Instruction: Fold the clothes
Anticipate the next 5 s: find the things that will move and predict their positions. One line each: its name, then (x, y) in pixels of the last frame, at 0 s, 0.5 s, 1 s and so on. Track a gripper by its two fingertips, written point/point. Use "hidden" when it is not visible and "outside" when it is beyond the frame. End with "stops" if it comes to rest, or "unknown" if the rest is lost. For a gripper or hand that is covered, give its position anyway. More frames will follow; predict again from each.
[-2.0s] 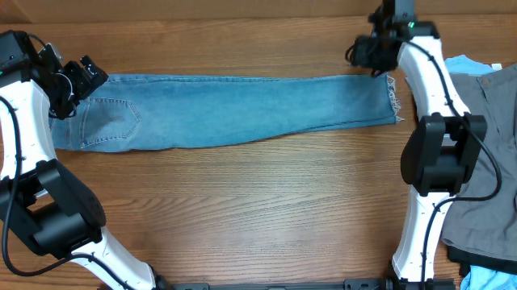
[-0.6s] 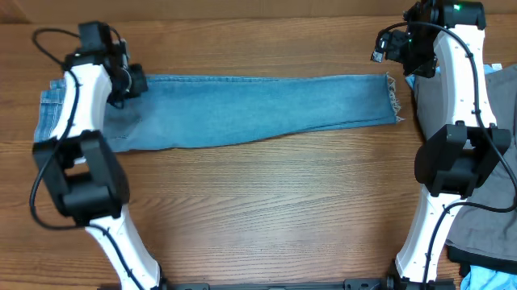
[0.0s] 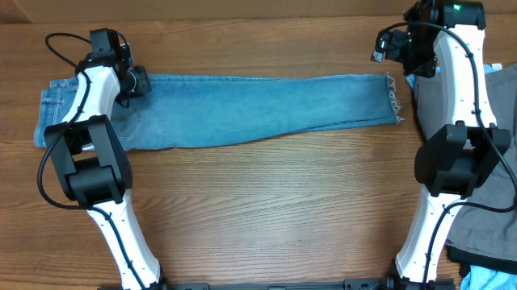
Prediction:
blue jeans: (202, 110) (202, 110) (202, 110) (202, 110) (202, 110) (202, 110) (210, 110) (229, 112) (249, 114) (246, 114) (229, 114)
robot's left gripper: (138, 89)/(138, 89) (91, 64)/(98, 62) (84, 113)/(91, 109) (58, 92)/(92, 68) (64, 96)/(97, 71) stops
robot's right gripper: (372, 59)/(407, 70) (372, 59)/(407, 70) (372, 59)/(407, 70) (372, 59)/(407, 70) (372, 61)/(407, 72) (398, 95)/(424, 106) (374, 110)/(396, 121) (356, 114)/(356, 114) (415, 110)/(415, 110) (430, 98)/(430, 98) (335, 79)/(335, 79)

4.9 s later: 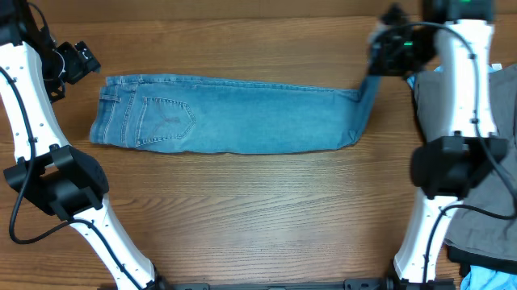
blue jeans: (232, 114) (216, 114) (210, 114) stops
robot's left gripper: (64, 96)/(98, 71) (64, 96)/(98, 71) (64, 96)/(98, 71) (64, 96)/(98, 71) (64, 96)/(98, 71) (64, 96)/(98, 71) (64, 96)/(98, 71) (56, 77)/(89, 52) (108, 90)/(132, 61) (189, 79)/(227, 76) (192, 121)/(226, 118)
robot's right gripper: (364, 74)/(364, 74) (272, 94)/(272, 94) (236, 121)/(236, 121) (226, 129)/(226, 129) (219, 123)/(224, 122) (228, 103)/(253, 99) (238, 122)/(238, 122) (311, 81)/(339, 88) (392, 71)/(416, 90) stops

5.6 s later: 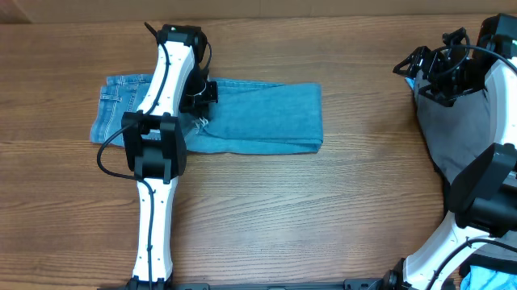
robot's left gripper: (207, 118)/(207, 118) (203, 105)/(203, 105) (173, 85)/(209, 77) (73, 74)/(106, 48) (57, 79)/(90, 52) stops
robot's right gripper: (394, 71)/(418, 91) (394, 71)/(418, 91) (394, 71)/(418, 91) (384, 75)/(409, 93) (303, 118)/(332, 118) (307, 116)/(335, 118) (303, 116)/(303, 116) (300, 141)/(300, 141) (307, 90)/(307, 90) (299, 91)/(308, 93) (346, 78)/(358, 83)

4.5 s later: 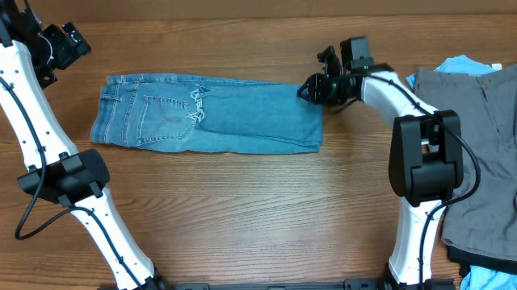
blue jeans: (207, 114) (207, 114) (207, 114) (229, 114) (247, 115) (252, 116) (229, 118) stops
robot's left gripper: (57, 79)/(90, 52) (57, 79)/(90, 52) (57, 79)/(90, 52) (57, 79)/(90, 52) (57, 79)/(90, 52) (57, 79)/(90, 52) (57, 79)/(90, 52) (57, 79)/(90, 52) (171, 58)/(207, 49) (250, 56)/(250, 56) (248, 103)/(248, 103)
robot's right gripper: (299, 91)/(308, 93) (346, 78)/(358, 83) (304, 121)/(321, 125) (313, 128)/(313, 128) (380, 126)/(385, 131) (356, 108)/(376, 117) (332, 123)/(332, 123) stops

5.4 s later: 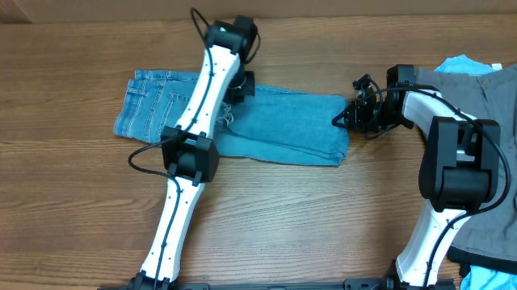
blue jeans: (232, 118) (232, 118) (232, 118) (232, 118) (232, 118) (232, 118) (249, 117) (275, 112) (284, 103) (288, 101) (288, 101)
robot's left gripper: (236, 102)/(236, 102) (239, 114)/(239, 114) (239, 110)/(239, 110) (233, 133)/(233, 133) (231, 124)/(231, 124) (232, 148)/(232, 148) (209, 93)/(212, 93) (162, 87)/(166, 85) (237, 60)/(237, 60) (294, 92)/(294, 92) (290, 92)/(290, 92)
robot's right gripper: (335, 124)/(335, 124) (335, 124)/(335, 124) (335, 123)/(335, 124) (335, 123)/(335, 124) (335, 123)/(335, 123) (335, 123)/(335, 123) (347, 122)/(348, 122) (378, 90)/(379, 90) (351, 71)/(352, 71) (357, 69)/(358, 69) (357, 69)/(358, 69)

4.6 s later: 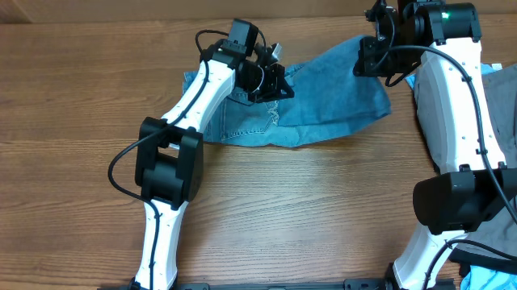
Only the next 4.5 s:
blue jeans: (288, 101) (288, 101) (289, 101) (290, 103) (290, 104) (290, 104) (290, 104) (292, 104) (289, 104) (271, 105)
robot's left gripper: (292, 92)/(292, 92) (294, 92)/(294, 92) (303, 92)/(304, 92) (297, 81)/(297, 81) (291, 68)/(291, 68) (271, 101)/(271, 101) (297, 120)/(297, 120) (305, 134)/(305, 134) (265, 87)/(265, 87) (195, 87)/(195, 87)
robot's right gripper: (357, 69)/(358, 69) (357, 69)/(358, 69) (358, 71)/(358, 71) (358, 74)/(359, 75) (358, 75)/(359, 75) (358, 75)/(359, 75) (358, 75)/(359, 75) (358, 74)/(359, 74) (358, 72)/(358, 72) (315, 67)/(315, 67)

